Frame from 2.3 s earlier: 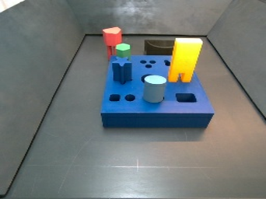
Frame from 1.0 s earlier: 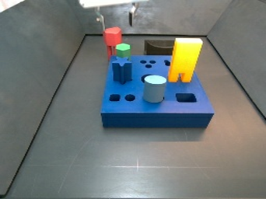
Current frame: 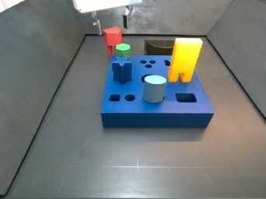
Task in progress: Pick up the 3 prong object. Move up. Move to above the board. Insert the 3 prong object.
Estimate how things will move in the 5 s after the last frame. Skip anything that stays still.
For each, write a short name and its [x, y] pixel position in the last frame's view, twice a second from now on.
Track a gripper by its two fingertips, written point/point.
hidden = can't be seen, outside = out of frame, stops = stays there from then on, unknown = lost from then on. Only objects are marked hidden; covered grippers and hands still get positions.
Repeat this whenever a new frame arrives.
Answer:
red three-prong peg: [113, 43] [114, 42] [115, 42] [115, 41] [116, 33] [117, 21] [118, 11] hidden hidden hidden hidden
gripper: [125, 29]/[103, 34] [125, 39]/[104, 46] [120, 40]/[110, 43] [121, 40]/[111, 42] [121, 32]/[112, 35] [122, 18]/[112, 21] outside/[113, 2] outside outside outside outside

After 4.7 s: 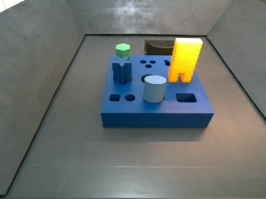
red three-prong peg: hidden hidden hidden [136, 4] [148, 10] [156, 15] [156, 22] [154, 36] [152, 42] [151, 43] [150, 47]
gripper: outside outside outside outside outside [168, 13]/[152, 12] [165, 21]/[150, 20] [162, 36]/[148, 35] [160, 42]/[147, 41] [159, 43]/[145, 42] [157, 48]/[144, 47]

